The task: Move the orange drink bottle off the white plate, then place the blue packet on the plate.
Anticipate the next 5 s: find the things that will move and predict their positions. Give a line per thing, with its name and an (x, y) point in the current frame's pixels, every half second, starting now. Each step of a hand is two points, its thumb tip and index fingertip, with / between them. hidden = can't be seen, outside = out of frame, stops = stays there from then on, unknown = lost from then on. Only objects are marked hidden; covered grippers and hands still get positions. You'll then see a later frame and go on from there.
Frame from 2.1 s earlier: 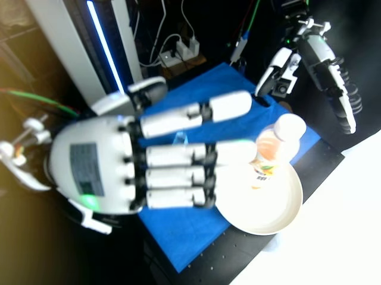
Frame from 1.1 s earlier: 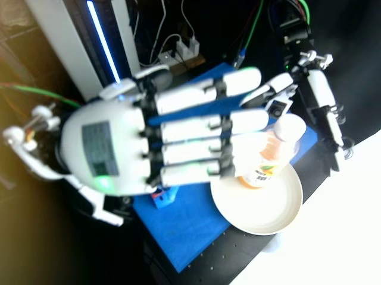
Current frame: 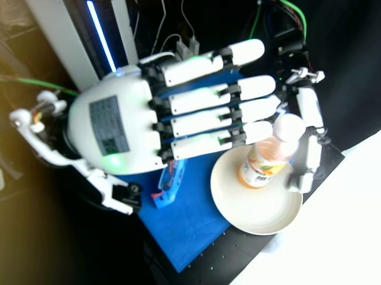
orange drink bottle: (270, 154) (266, 152) (267, 138) (265, 97) (251, 92) (238, 86) (230, 85) (230, 87) stops
left robot hand: (175, 59)/(261, 48) (172, 56)/(261, 43) (172, 55)/(260, 41) (174, 53)/(261, 38) (173, 53)/(260, 40) (172, 53)/(259, 41) (171, 53)/(258, 42) (171, 52)/(257, 43) (170, 51)/(257, 41) (169, 53)/(257, 41) (164, 60)/(255, 42)
right robot hand: (250, 122)/(292, 188) (252, 129)/(268, 178) (250, 118)/(267, 164) (245, 79)/(262, 124) (235, 73)/(252, 110) (225, 68)/(242, 97) (217, 68)/(237, 92) (214, 75)/(240, 98) (214, 76)/(242, 99) (216, 72)/(247, 98) (217, 66)/(257, 99)

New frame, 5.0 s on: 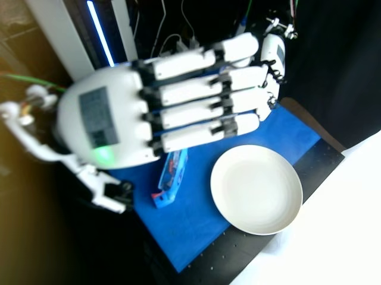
blue packet: (171, 172) (171, 172) (171, 172) (171, 172) (170, 173) (169, 175) (171, 175) (185, 167) (220, 173) (247, 169) (259, 174)
left robot hand: (164, 60)/(255, 42) (149, 93)/(238, 110) (148, 116)/(226, 136) (143, 134)/(207, 161) (148, 148)/(202, 167) (155, 156)/(196, 169) (164, 161)/(195, 167) (177, 148)/(211, 153) (215, 148)/(252, 155) (245, 146)/(280, 151) (258, 152)/(291, 157)
right robot hand: (217, 66)/(257, 99) (226, 54)/(268, 100) (237, 44)/(289, 91) (235, 44)/(287, 91) (233, 45)/(284, 92) (234, 44)/(286, 89) (236, 43)/(289, 86) (240, 40)/(292, 85) (240, 41)/(290, 88) (239, 46)/(285, 92) (237, 46)/(280, 92)

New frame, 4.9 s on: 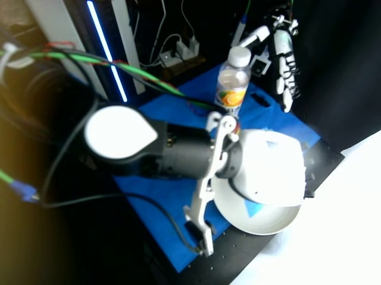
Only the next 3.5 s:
blue packet: (260, 172) (253, 182) (247, 188) (246, 187) (243, 186) stops
left robot hand: (260, 150)/(293, 154) (253, 163)/(285, 168) (248, 168)/(278, 174) (247, 167)/(278, 175) (238, 150)/(314, 173) (221, 123)/(316, 138) (205, 85)/(323, 82) (196, 64)/(320, 52)
right robot hand: (238, 46)/(280, 93) (234, 45)/(279, 90) (232, 40)/(278, 87) (232, 39)/(277, 86) (232, 39)/(277, 86) (235, 40)/(283, 84) (249, 22)/(311, 57) (255, 10)/(327, 33)

